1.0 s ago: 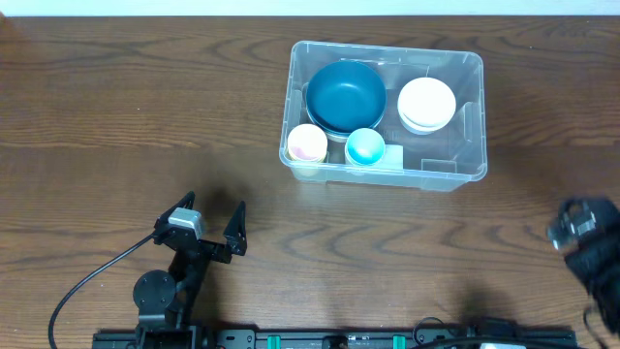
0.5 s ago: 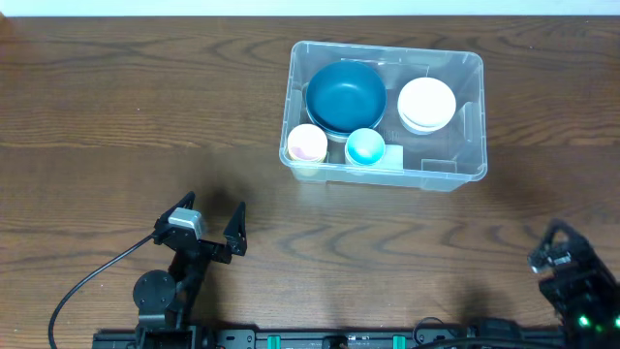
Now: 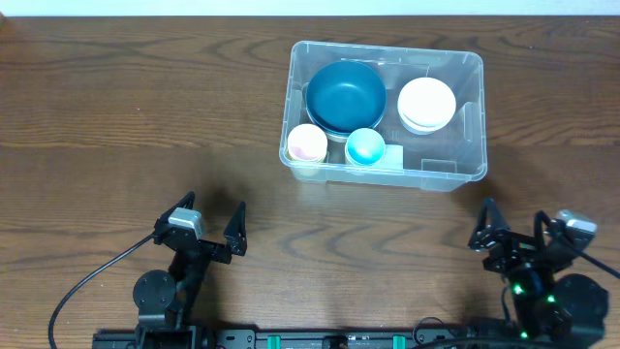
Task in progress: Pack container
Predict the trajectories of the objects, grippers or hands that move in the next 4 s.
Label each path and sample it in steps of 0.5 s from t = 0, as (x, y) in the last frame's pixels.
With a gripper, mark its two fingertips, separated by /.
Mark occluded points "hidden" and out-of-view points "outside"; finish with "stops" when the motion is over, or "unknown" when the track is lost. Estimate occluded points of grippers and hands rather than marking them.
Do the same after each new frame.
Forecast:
robot's right gripper: (486, 198)/(535, 213) (477, 194)/(530, 201) (461, 197)/(518, 194) (459, 192)/(513, 191) (462, 193)/(515, 195) stops

